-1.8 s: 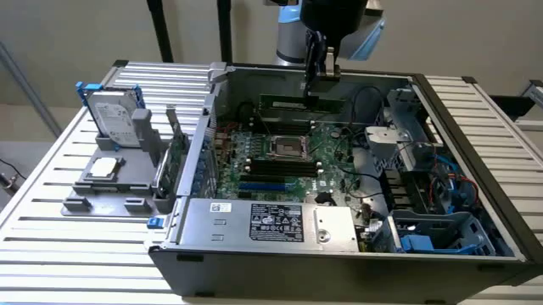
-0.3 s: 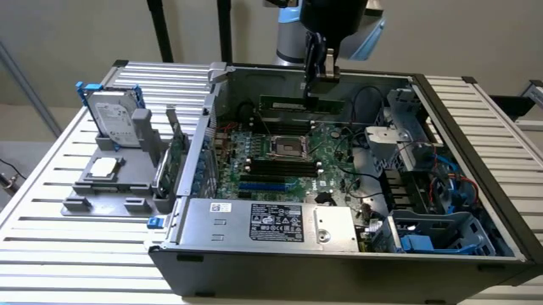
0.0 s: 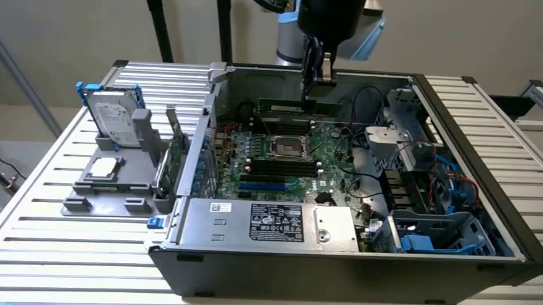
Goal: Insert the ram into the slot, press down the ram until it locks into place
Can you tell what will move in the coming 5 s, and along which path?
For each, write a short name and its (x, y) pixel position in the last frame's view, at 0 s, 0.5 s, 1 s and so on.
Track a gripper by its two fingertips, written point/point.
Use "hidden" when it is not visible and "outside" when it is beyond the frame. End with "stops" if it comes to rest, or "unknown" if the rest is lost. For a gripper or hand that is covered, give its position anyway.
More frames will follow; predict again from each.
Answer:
green RAM stick: (300, 108) (294, 113) (291, 116) (289, 120) (289, 123) (289, 127) (289, 130) (288, 133) (288, 136) (288, 139) (287, 143)
gripper: (310, 99)/(310, 100) (305, 102)/(305, 104) (301, 106)/(301, 107) (299, 110)/(299, 111) (299, 114)/(299, 115) (298, 117)/(299, 118) (297, 119)/(297, 120) (296, 122)/(297, 123) (296, 125)/(296, 126) (295, 128)/(295, 129) (294, 132)/(294, 133)

